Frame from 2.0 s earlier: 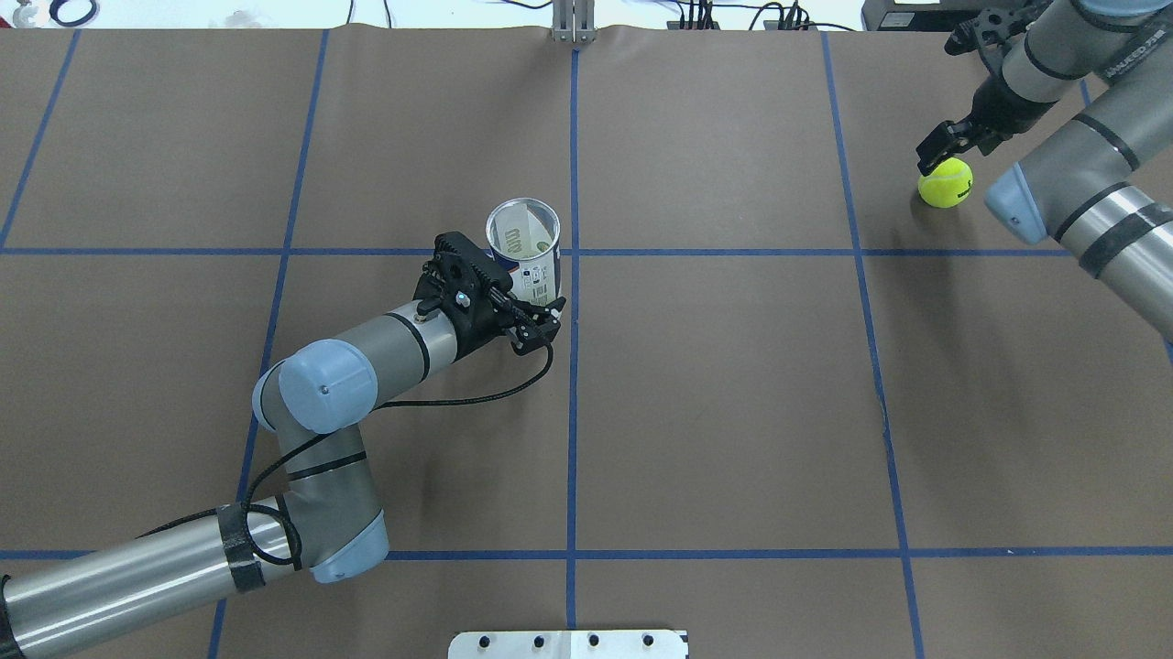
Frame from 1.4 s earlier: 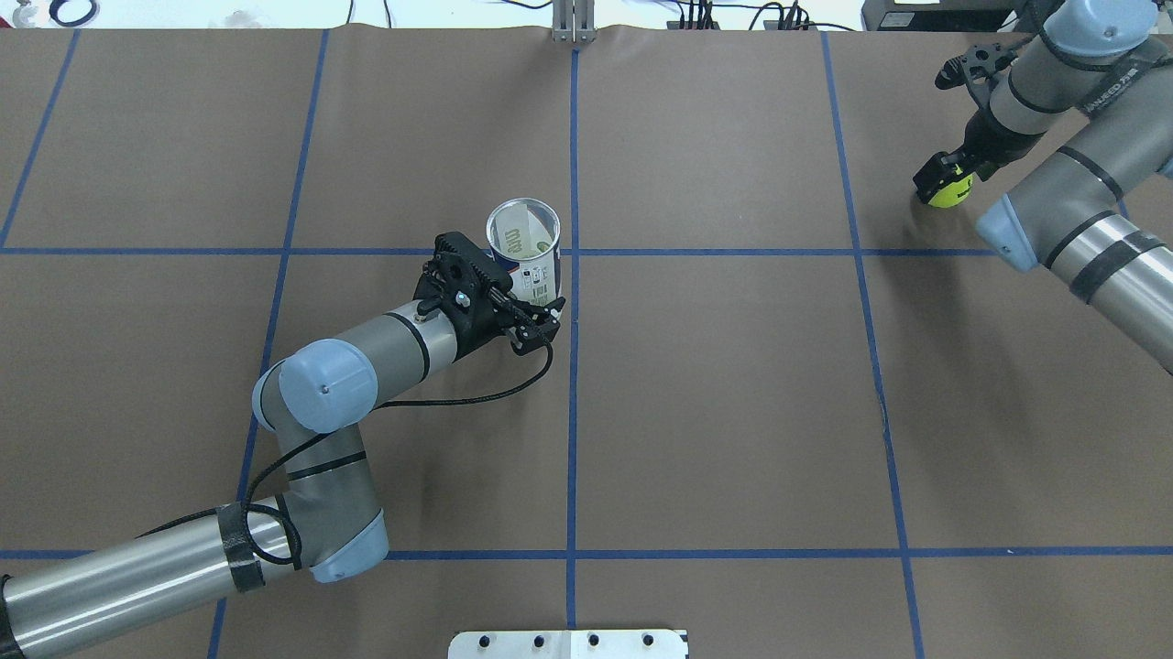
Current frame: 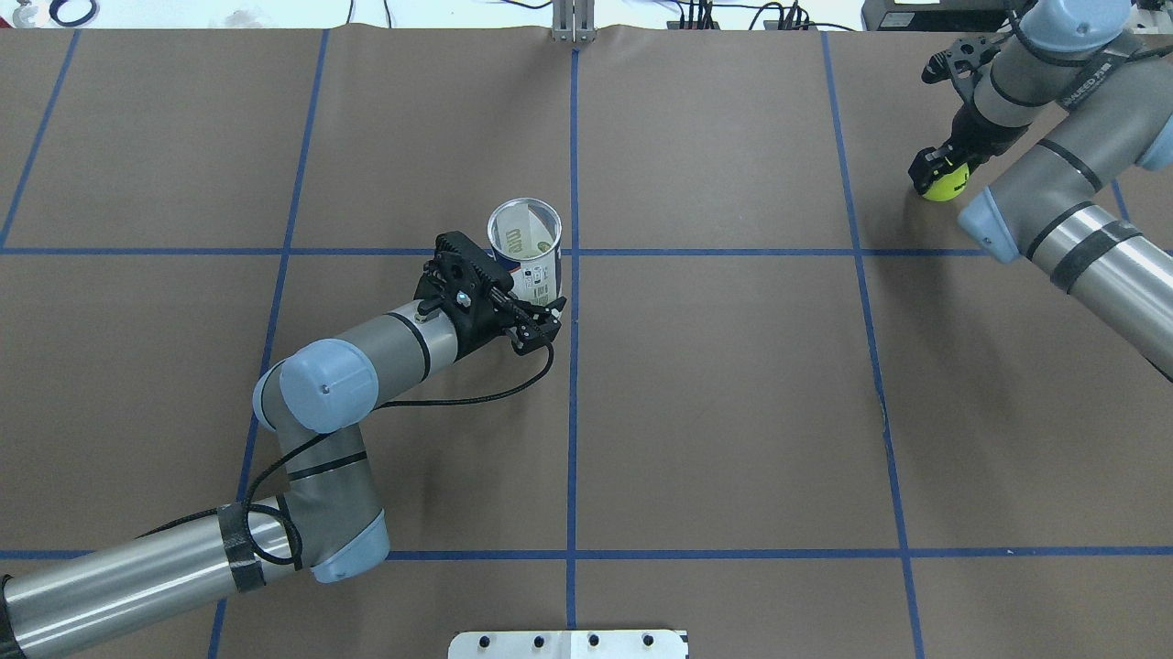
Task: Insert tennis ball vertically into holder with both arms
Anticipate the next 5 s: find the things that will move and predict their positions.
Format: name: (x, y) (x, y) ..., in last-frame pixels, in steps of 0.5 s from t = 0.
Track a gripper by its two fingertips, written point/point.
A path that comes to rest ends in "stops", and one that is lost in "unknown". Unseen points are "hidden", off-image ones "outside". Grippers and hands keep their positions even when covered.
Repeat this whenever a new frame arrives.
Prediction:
yellow tennis ball: (944, 179) (901, 104) (778, 71) (661, 96) (583, 139) (549, 193) (536, 220) (533, 238) (531, 255) (523, 265) (512, 273)
robot's left gripper: (510, 259)/(560, 301) (510, 258)/(559, 300) (511, 259)/(561, 301) (516, 258)/(566, 300) (516, 258)/(566, 300) (514, 259)/(564, 301) (514, 259)/(563, 301) (513, 259)/(562, 300) (514, 258)/(563, 300) (504, 262)/(553, 303) (476, 274)/(524, 317)
robot's right gripper: (915, 187)/(954, 170) (873, 112)/(913, 102) (739, 75)/(786, 78) (631, 89)/(684, 100) (524, 156)/(585, 164) (504, 205)/(564, 209) (499, 219)/(562, 224) (479, 216)/(563, 226) (476, 215)/(561, 226) (473, 214)/(559, 225) (481, 219)/(568, 229)

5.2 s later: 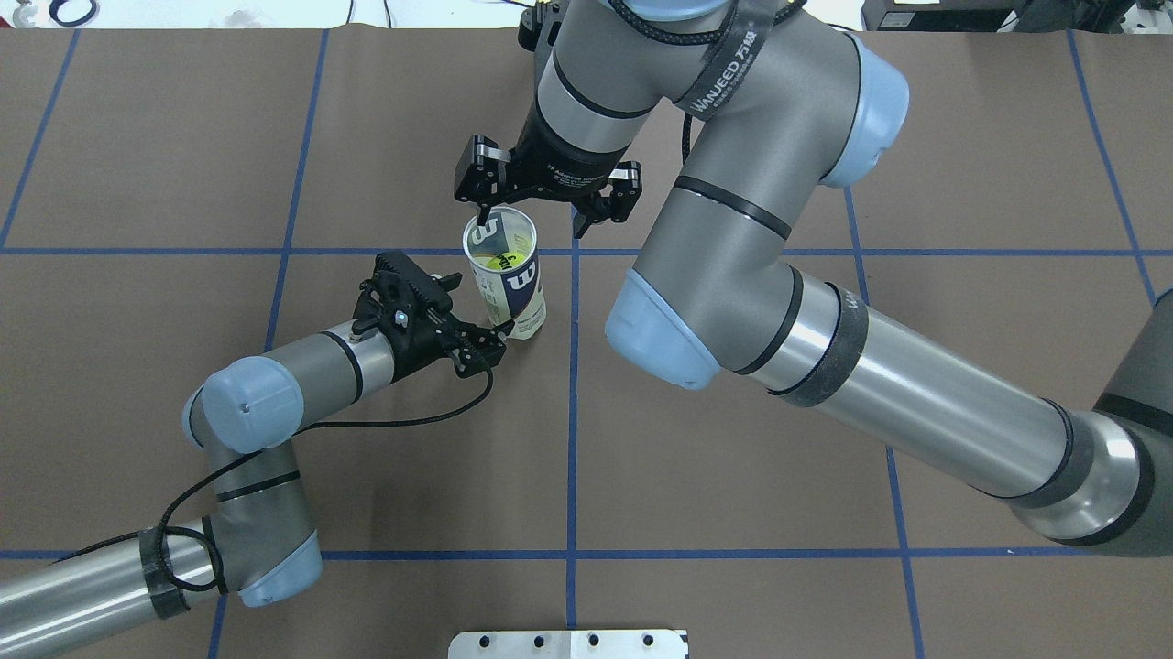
robot's left gripper: (462, 281)/(509, 324) (414, 311)/(459, 358) (329, 311)/(369, 362) (141, 212)/(183, 254) outside/(16, 206) outside outside outside outside outside outside
robot's right gripper: (485, 221)/(572, 231) (493, 210)/(580, 222) (568, 193)/(653, 208) (736, 170)/(812, 178) (924, 182)/(991, 171) (1109, 204)/(1170, 188) outside outside outside outside outside

